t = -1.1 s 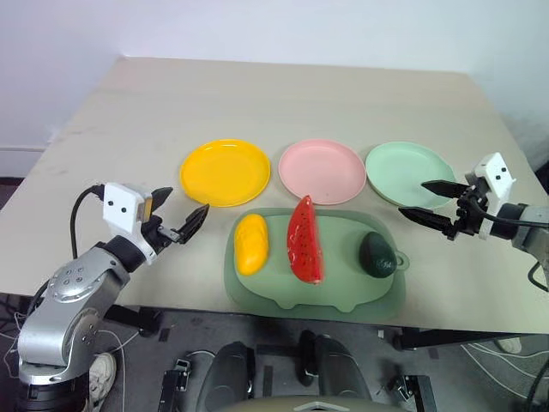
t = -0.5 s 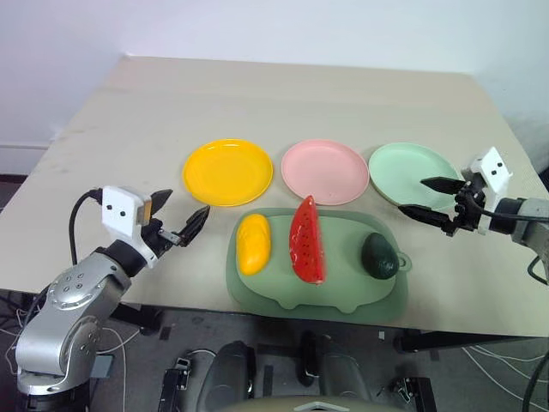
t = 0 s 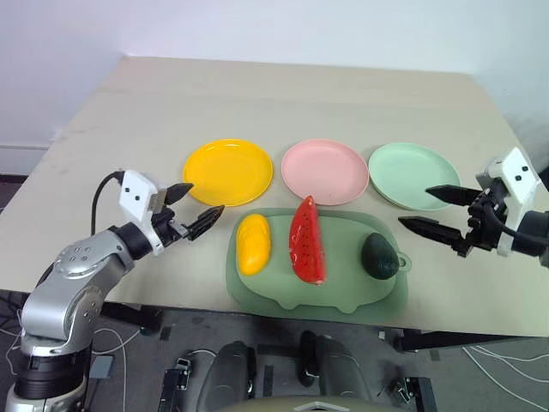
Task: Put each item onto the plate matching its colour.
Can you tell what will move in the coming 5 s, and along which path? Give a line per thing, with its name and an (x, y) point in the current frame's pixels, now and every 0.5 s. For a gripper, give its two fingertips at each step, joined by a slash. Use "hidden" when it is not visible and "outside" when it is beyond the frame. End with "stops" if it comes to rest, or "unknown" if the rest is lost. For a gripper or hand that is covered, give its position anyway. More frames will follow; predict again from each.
dark green avocado: (378, 255) (378, 255) (378, 255) (392, 226) (413, 179) (412, 170) (409, 171) (410, 173) (412, 170) hidden hidden
red watermelon slice: (305, 241) (305, 241) (305, 241) (305, 241) (305, 241) (305, 241) (308, 244) (313, 249) (328, 207) (324, 165) (326, 159)
left gripper: (194, 184)/(225, 205) (206, 186)/(234, 209) (204, 186)/(232, 209) (197, 186)/(226, 207) (193, 184)/(224, 206) (191, 182)/(223, 204) (191, 183)/(223, 204) (195, 183)/(226, 204) (191, 183)/(224, 203) (191, 179)/(225, 200) (211, 197)/(243, 216)
right gripper: (425, 190)/(397, 218) (404, 223)/(371, 240) (392, 246)/(363, 261) (398, 219)/(371, 241) (416, 172)/(395, 193) (411, 150)/(387, 171) (374, 172)/(346, 195) (321, 222)/(298, 247) (334, 185)/(312, 210) (323, 147)/(312, 170) (341, 138)/(323, 167)

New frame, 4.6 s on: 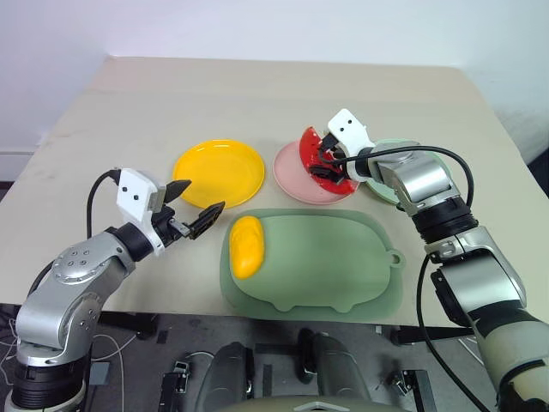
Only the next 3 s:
yellow mango: (250, 245) (250, 245) (250, 245) (236, 210) (217, 167) (219, 164) (226, 165)
left gripper: (191, 180)/(226, 202) (216, 202)/(247, 219) (241, 223)/(269, 237) (230, 199)/(255, 210) (212, 165)/(235, 174) (188, 168)/(216, 179) (151, 181)/(189, 196)
right gripper: (320, 143)/(308, 168) (346, 136)/(327, 167) (371, 129)/(347, 166) (358, 153)/(336, 188) (345, 166)/(323, 201) (360, 179)/(338, 211) (389, 191)/(366, 218)

